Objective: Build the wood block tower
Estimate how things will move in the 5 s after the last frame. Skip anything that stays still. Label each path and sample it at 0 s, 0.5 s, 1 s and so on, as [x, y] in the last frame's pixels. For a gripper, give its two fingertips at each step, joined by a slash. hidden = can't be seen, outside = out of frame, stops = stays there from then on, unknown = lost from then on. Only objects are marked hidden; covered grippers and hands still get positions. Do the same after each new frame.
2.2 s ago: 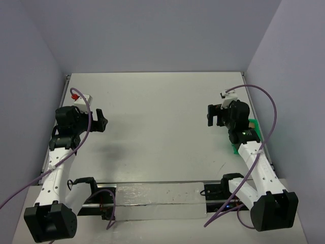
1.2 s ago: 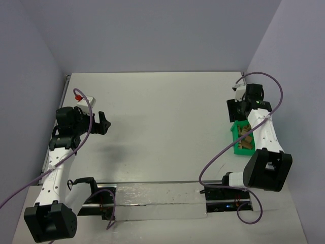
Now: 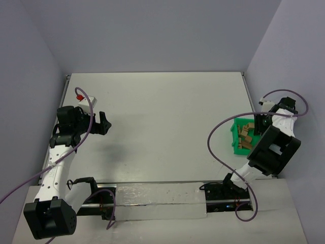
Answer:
green plastic bin: [246, 137] [246, 137] [247, 137] [236, 126] [223, 114] [204, 114] [183, 114] [164, 115] [149, 119] [146, 120] [150, 115]
long wooden block: [247, 145] [247, 145] [248, 145] [239, 134] [228, 121] hidden hidden hidden hidden hidden hidden
wooden cube with letter B: [251, 126] [251, 126] [251, 126] [239, 116] [225, 106] hidden hidden hidden hidden [129, 151] [129, 151]
wooden cube: [245, 128] [245, 128] [245, 128] [233, 117] [219, 105] hidden hidden hidden hidden hidden hidden
wooden cube: [239, 128] [239, 128] [239, 128] [226, 117] [212, 106] hidden hidden hidden hidden hidden hidden
wooden cube: [239, 132] [239, 132] [240, 132] [227, 122] [214, 111] hidden hidden hidden hidden hidden hidden
wooden cube: [244, 133] [244, 133] [244, 134] [233, 123] [221, 112] hidden hidden hidden hidden hidden hidden
wooden cube: [248, 139] [248, 139] [249, 139] [239, 127] [227, 115] hidden hidden hidden hidden hidden hidden
wooden cube with dark marking: [240, 140] [240, 140] [241, 141] [230, 131] [218, 121] hidden hidden hidden hidden [150, 138] hidden
wooden cube: [240, 146] [240, 146] [241, 146] [231, 137] [220, 126] hidden hidden hidden hidden [155, 130] [156, 130]
robot's left gripper: [95, 120]/[111, 124] [95, 120]/[110, 124] [95, 120]/[110, 124] [95, 120]/[110, 124] [94, 120]/[109, 123] [90, 120]/[106, 120] [80, 119]/[97, 116] [75, 119]/[91, 115] [73, 119]/[89, 114] stops
robot's right gripper: [254, 135]/[262, 135] [253, 136]/[258, 136] [253, 136]/[256, 136] [251, 136]/[253, 136] [230, 110]/[232, 109] [197, 103]/[198, 102] [179, 102]/[180, 101] [163, 110]/[163, 109] [146, 114]/[146, 113] [142, 117]/[142, 116] [145, 110]/[145, 109]

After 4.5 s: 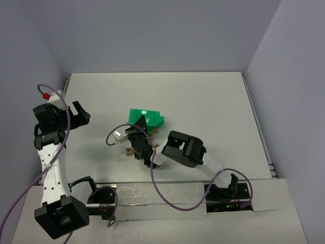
green plastic bin: [146, 120] [150, 115] [153, 112] [157, 111] [162, 111] [190, 108] [232, 119] [245, 129] [246, 135] [246, 138] [246, 138]
robot's left gripper: [72, 119]/[89, 114] [72, 119]/[89, 114] [72, 119]/[89, 114] [74, 119]/[90, 115] [74, 118]/[91, 115] [81, 117]/[97, 118] [86, 119]/[101, 120] [87, 118]/[102, 120] [87, 117]/[101, 117] stops
robot's right gripper: [142, 117]/[142, 116] [145, 110]/[145, 109] [152, 106]/[152, 105] [161, 102]/[161, 101] [161, 107]/[161, 105] [196, 98]/[198, 97] [244, 115]/[245, 114] [250, 128]/[252, 128] [252, 133]/[254, 133] [251, 136]/[253, 136] [247, 138]/[258, 138]

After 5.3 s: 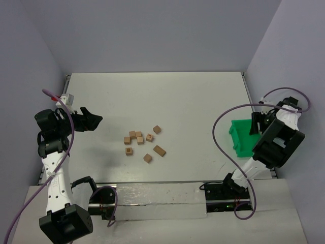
wooden cube: [132, 135] [132, 135] [132, 135] [132, 135] [132, 135] [132, 135] [132, 135] [132, 135] [133, 135] [134, 134] [139, 123]
wooden cube: [139, 135] [139, 135] [139, 135] [139, 135] [139, 135] [139, 135] [139, 135] [139, 135] [139, 135] [139, 133] [145, 123]
robot's left gripper: [87, 116]/[101, 116] [87, 115]/[101, 117] [92, 118]/[105, 123] [119, 125]/[128, 136] [119, 122]/[133, 126] [124, 131]/[140, 130] [126, 135]/[142, 134] [128, 134]/[142, 134] [131, 136]/[142, 136] [132, 135]/[142, 135] [136, 124]/[147, 123]
robot's right gripper: [250, 134]/[262, 134] [243, 115]/[261, 110] [189, 114]/[201, 104] [185, 123]/[197, 115] [184, 123]/[197, 115] [186, 123]/[199, 115] [186, 124]/[199, 117] stops

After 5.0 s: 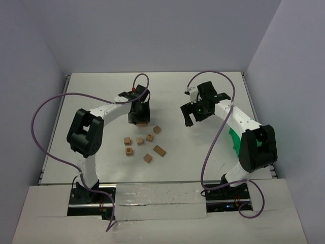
robot's left gripper: [136, 124]/[147, 123] [137, 126]/[148, 125] [137, 126]/[148, 125] [136, 128]/[148, 126] [135, 128]/[150, 127] [136, 128]/[150, 127] [136, 128]/[152, 127] [135, 121]/[151, 121] [125, 106]/[142, 106] [120, 132]/[128, 144] [125, 134]/[128, 145]

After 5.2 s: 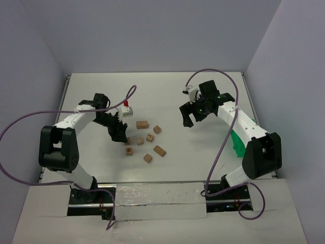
robot's left gripper: [125, 132]/[127, 141] [126, 136]/[127, 138] [127, 137]/[127, 139] [127, 140]/[127, 140] [128, 141]/[128, 141] [129, 142]/[129, 143] [128, 138]/[129, 144] [113, 106]/[119, 116] [84, 102]/[99, 102] [85, 104]/[98, 103] [87, 103]/[99, 102]
robot's right gripper: [184, 125]/[196, 116] [184, 125]/[196, 116] [184, 125]/[196, 117] [184, 125]/[196, 117] [184, 125]/[196, 117] [184, 125]/[196, 117] [184, 125]/[196, 117] [174, 127]/[185, 115] [137, 151]/[140, 133] [127, 159]/[127, 142] [125, 160]/[123, 143]

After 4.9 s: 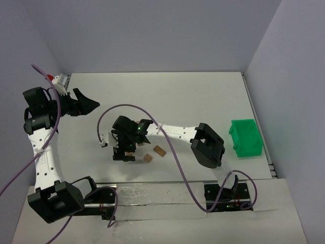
wooden cube with letter B: [129, 152] [129, 152] [129, 152] [129, 152] [129, 151] hidden [146, 119] [141, 119] [138, 121] stops
wooden cube: hidden [130, 147] [130, 147] [130, 147] hidden hidden [152, 118] [147, 119] [144, 120] stops
robot's left gripper: [87, 103]/[99, 103] [87, 102]/[98, 102] [88, 104]/[99, 103] [87, 104]/[99, 103] [87, 105]/[98, 104] [82, 104]/[94, 101] [79, 103]/[92, 99] [78, 103]/[91, 97] stops
robot's right gripper: [125, 160]/[123, 143] [130, 158]/[128, 142] [129, 156]/[127, 141] [130, 158]/[128, 144] [129, 156]/[129, 145] [128, 140]/[134, 129] [145, 120]/[157, 116] [137, 121]/[150, 119] stops

